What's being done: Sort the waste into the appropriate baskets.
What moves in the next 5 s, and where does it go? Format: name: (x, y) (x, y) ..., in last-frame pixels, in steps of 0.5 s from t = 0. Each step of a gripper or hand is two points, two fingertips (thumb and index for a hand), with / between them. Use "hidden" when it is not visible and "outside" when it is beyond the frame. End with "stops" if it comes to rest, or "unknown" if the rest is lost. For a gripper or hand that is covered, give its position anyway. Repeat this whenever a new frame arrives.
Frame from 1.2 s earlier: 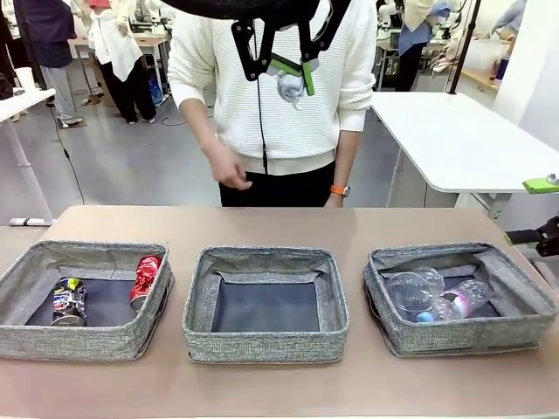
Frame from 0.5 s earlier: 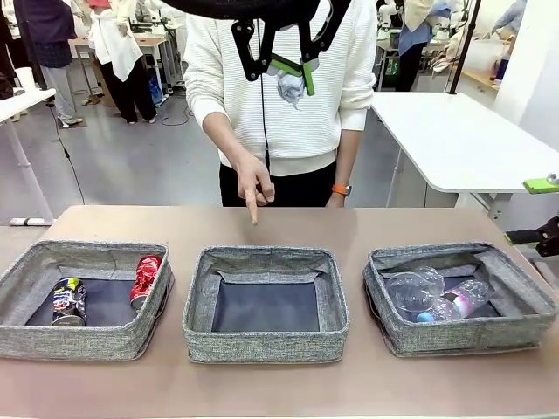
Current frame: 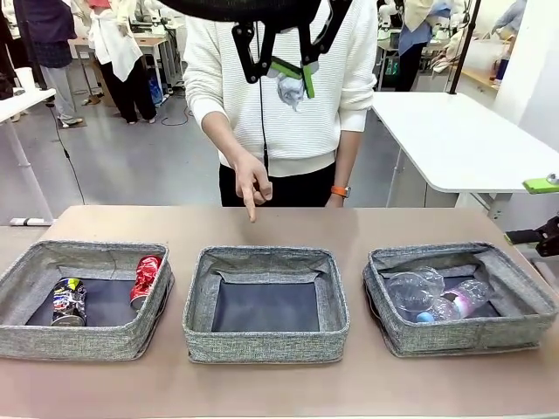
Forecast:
crumpled white paper ball: (291, 90) (289, 195) (280, 255) (270, 315) (268, 327) stops
hand on the left: (267, 196)/(253, 221) (266, 197)/(252, 222) (265, 198)/(252, 222) (264, 198)/(251, 222) (252, 196)/(242, 216) (238, 194)/(232, 210) (226, 201)/(220, 215) (215, 209)/(209, 223) (203, 217)/(197, 231) (214, 221)/(209, 234) (218, 221)/(212, 235)
hand on the right: (325, 220)/(328, 235) (324, 221)/(327, 236) (324, 221)/(326, 236) (323, 221)/(326, 236) (320, 220)/(323, 235) (315, 218)/(319, 233) (310, 217)/(313, 232) (304, 216)/(308, 231) (299, 215)/(302, 230) (308, 217)/(311, 232) (311, 219)/(315, 234)
robot's left gripper: (309, 94)/(309, 94) (305, 198)/(304, 198) (278, 275)/(278, 275) (303, 258)/(260, 266) (303, 259)/(259, 267) (304, 233)/(250, 245) (200, 130)/(167, 177) (190, 128)/(159, 177) (190, 128)/(159, 177) (152, 125)/(135, 180) (81, 184)/(67, 237)

